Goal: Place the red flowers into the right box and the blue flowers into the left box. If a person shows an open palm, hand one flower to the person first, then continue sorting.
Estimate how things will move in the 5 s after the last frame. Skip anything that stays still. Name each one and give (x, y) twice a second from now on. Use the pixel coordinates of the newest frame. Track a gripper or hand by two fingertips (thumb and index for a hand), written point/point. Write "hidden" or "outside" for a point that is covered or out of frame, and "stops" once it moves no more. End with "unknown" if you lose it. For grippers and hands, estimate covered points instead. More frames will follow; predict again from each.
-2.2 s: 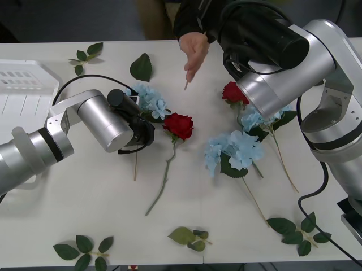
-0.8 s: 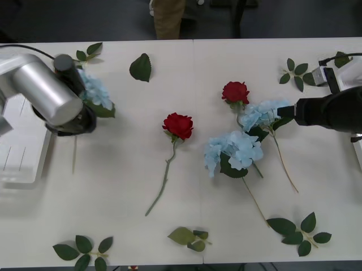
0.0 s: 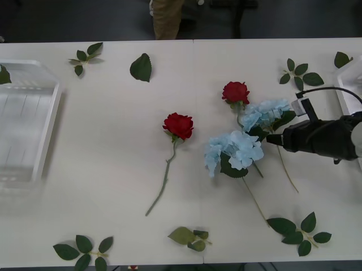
blue hydrangea: (1, 90) (4, 104) (7, 118) hidden (8, 123) (8, 123) (8, 123) (8, 123) hidden hidden (8, 123)
blue hydrangea: (269, 137) (270, 135) (271, 133) (277, 116) (258, 75) (228, 52) (203, 46) (184, 41) stops
robot's left gripper: outside outside (9, 129)/outside (41, 125)/(8, 138) (121, 131)/(89, 140) (158, 130)/(127, 138) (192, 107)/(167, 93) (169, 102)/(153, 87) (181, 77)/(169, 74) (206, 89)/(194, 86) (203, 87)/(202, 87)
robot's right gripper: (268, 137)/(289, 129) (267, 145)/(285, 135) (273, 139)/(274, 138) (276, 128)/(276, 128) (265, 75)/(265, 75) (215, 55)/(215, 55) (183, 50)/(183, 50) (185, 44)/(185, 44) stops

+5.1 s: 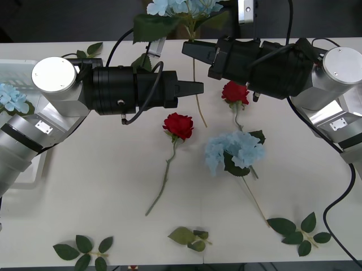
blue hydrangea: (184, 40) (184, 40) (183, 38) (131, 57) (42, 91) (9, 104) (5, 116) (11, 117) stops
red rose: (239, 124) (239, 124) (239, 124) (239, 124) (239, 124) (239, 124) (237, 124) (234, 121) (231, 102) (212, 58) (188, 32)
human hand: outside outside outside outside outside (161, 12)/(175, 18) (164, 61)/(180, 67) (164, 86)/(181, 93) (164, 92)/(181, 100) (165, 93)/(182, 101) (167, 93)/(184, 100)
robot's left gripper: (202, 87)/(202, 87) (203, 86)/(203, 86) (203, 85)/(203, 85) (137, 103)/(137, 103) (27, 127)/(27, 127) outside outside outside (2, 157)/outside (28, 122)/(15, 115) (93, 115)/(96, 104)
robot's right gripper: (183, 44)/(186, 43) (190, 43)/(196, 42) (267, 114)/(275, 107) (257, 114)/(272, 110) (230, 108)/(250, 105) (223, 117)/(244, 112) (226, 118)/(237, 114) (228, 113)/(228, 113) (224, 95)/(224, 95) (207, 48)/(207, 48) outside

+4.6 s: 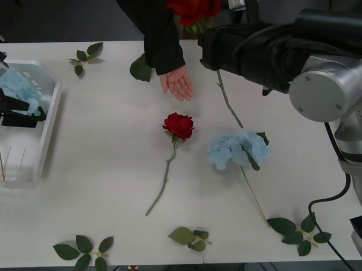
red rose: (207, 48) (184, 28) (184, 29) (185, 29) (186, 29) hidden hidden hidden hidden hidden hidden
human hand: (165, 93)/(183, 101) (167, 93)/(184, 100) (177, 85)/(184, 96) (193, 66)/(177, 93) (199, 64)/(202, 87) (193, 37)/(198, 52) (187, 11)/(193, 17) outside outside outside outside
robot's left gripper: (37, 122)/(31, 107) (108, 118)/(112, 107) (149, 128)/(149, 117) (149, 128)/(149, 117) (149, 128)/(149, 117) (149, 128)/(149, 117) (149, 128)/(149, 117) (151, 121)/(150, 109) (158, 115)/(136, 117) (149, 136)/(119, 140) (159, 147)/(127, 148)
robot's right gripper: (199, 35)/(199, 35) outside (172, 0)/(172, 0) (171, 1)/(172, 1) (170, 1)/(172, 1) (151, 2)/(186, 2) (182, 16)/(213, 20) (280, 91)/(306, 94) (274, 155)/(297, 143) (258, 194)/(278, 175) (240, 179)/(260, 163)

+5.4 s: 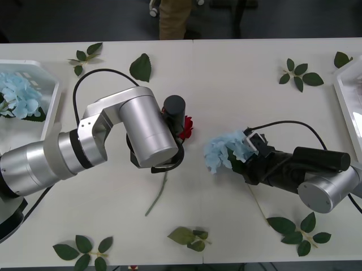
blue hydrangea: (237, 169) (244, 156) (243, 103) (218, 56) (214, 51) (221, 55) (247, 123) (231, 132) stops
red rose: (171, 158) (171, 158) (171, 158) (171, 158) (168, 152) (154, 132) (142, 56) (201, 17) (234, 52) stops
green leaf sprig: (299, 234) (315, 230) stops
robot's left gripper: (176, 158)/(144, 161) (176, 169)/(145, 168) (173, 171)/(143, 169) (170, 169)/(160, 168) (170, 165)/(170, 165) (152, 143)/(151, 143) (134, 77)/(133, 77) (196, 28)/(196, 28) (233, 75)/(233, 74) stops
robot's right gripper: (233, 166)/(247, 154) (241, 155)/(241, 155) (235, 105)/(235, 105) (198, 56)/(198, 56) (196, 52)/(196, 52) (203, 58)/(203, 58) (242, 121)/(243, 121) (225, 125)/(235, 123) (270, 113)/(279, 110) (265, 119)/(270, 110) (223, 105)/(229, 99)

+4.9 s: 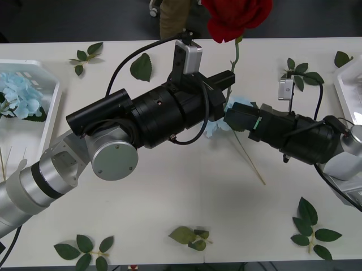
red rose: (234, 52) (241, 48) (249, 43) hidden hidden hidden (360, 116) stops
robot's left gripper: (233, 75)/(232, 74) (232, 74)/(232, 74) (231, 74)/(231, 74) (243, 82)/(220, 68) (220, 86)/(193, 67) (144, 128)/(123, 112) (98, 120)/(68, 114) (99, 121)/(68, 118) (106, 124)/(75, 119) (111, 122)/(81, 113) (137, 107)/(114, 96)
robot's right gripper: (226, 111)/(232, 105) (216, 90)/(221, 86) (215, 91)/(216, 91) (241, 89)/(241, 89) (352, 96)/(352, 96) outside outside outside (309, 132)/(328, 130) (278, 161)/(296, 158) (248, 146)/(266, 142)

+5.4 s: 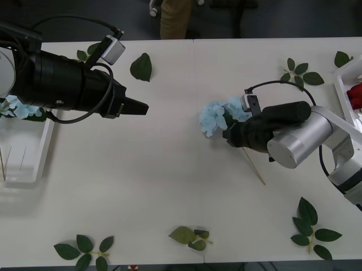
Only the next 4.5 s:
blue hydrangea: (232, 132) (232, 132) (230, 123) (226, 103) (218, 80) (210, 57) (200, 58) (196, 61) stops
robot's left gripper: (145, 108)/(126, 92) (145, 108)/(126, 92) (145, 108)/(126, 92) (145, 107)/(126, 91) (157, 105)/(137, 88) (196, 93)/(175, 74) (202, 109)/(182, 89) (174, 121)/(159, 101) (169, 109)/(151, 95) (181, 107)/(165, 95)
robot's right gripper: (224, 134)/(243, 133) (224, 138)/(239, 137) (234, 137)/(234, 137) (220, 114)/(220, 114) (231, 88)/(231, 89) (201, 64)/(201, 64) (179, 79)/(179, 79) stops

